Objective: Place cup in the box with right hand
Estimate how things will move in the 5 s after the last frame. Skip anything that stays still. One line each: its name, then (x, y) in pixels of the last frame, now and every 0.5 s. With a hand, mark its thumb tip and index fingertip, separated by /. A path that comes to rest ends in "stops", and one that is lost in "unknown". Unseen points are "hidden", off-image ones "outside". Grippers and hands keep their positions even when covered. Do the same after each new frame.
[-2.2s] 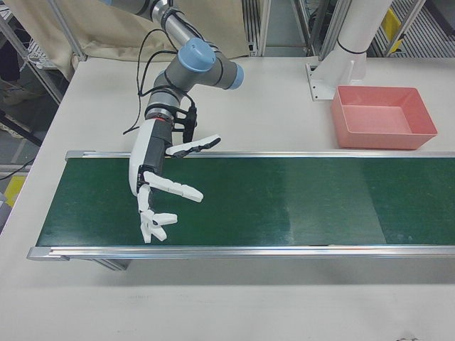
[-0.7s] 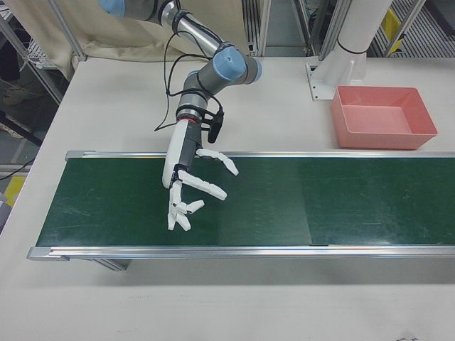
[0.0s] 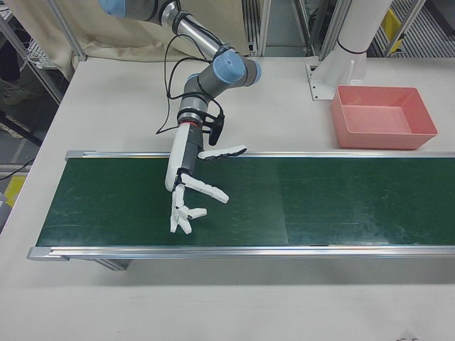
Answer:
five-fingered robot hand: (246, 148)/(227, 200) (251, 150)/(234, 204) (256, 153)/(241, 209) (257, 155)/(243, 212) (256, 158)/(242, 214) (256, 159)/(242, 215) (256, 162)/(243, 214) (253, 175)/(243, 215) (250, 188)/(243, 217) (257, 177)/(247, 214) (263, 164)/(250, 211)

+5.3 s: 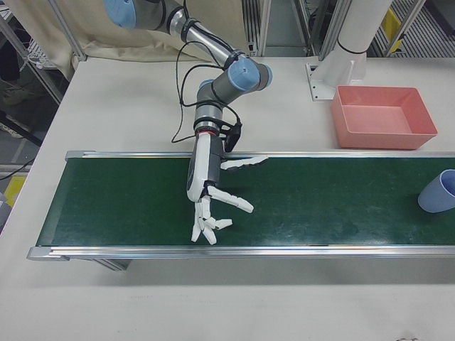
blue plastic cup: (445, 191) (422, 191) (400, 191) (381, 190) (367, 190) (346, 190) (325, 190) (299, 190) (280, 189) (270, 187) (260, 185)
five-fingered robot hand: (267, 157)/(252, 210) (268, 159)/(253, 211) (268, 161)/(253, 213) (270, 164)/(254, 216) (273, 168)/(256, 220) (276, 167)/(260, 219) (279, 166)/(264, 218) (280, 166)/(265, 218) (280, 166)/(264, 217) (276, 165)/(259, 215) (273, 163)/(254, 212)

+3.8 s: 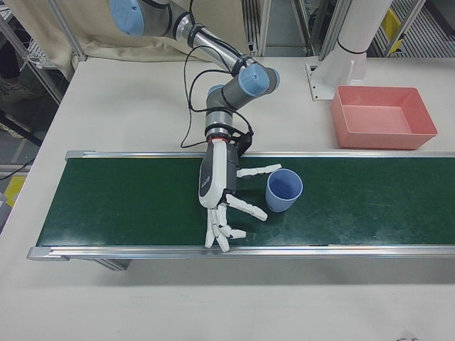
blue plastic cup: (284, 190) (274, 188) (264, 186) (255, 184) (314, 130) (372, 77) (380, 80) (385, 86) (389, 94) (392, 104) (393, 109)
five-fingered robot hand: (281, 166)/(266, 218) (278, 165)/(261, 216) (275, 164)/(256, 213) (272, 162)/(252, 211) (323, 108)/(320, 154) (374, 53)/(389, 97) (385, 54)/(396, 96) (392, 59)/(399, 99) (377, 69)/(385, 111) (347, 81)/(360, 129) (308, 98)/(319, 153)

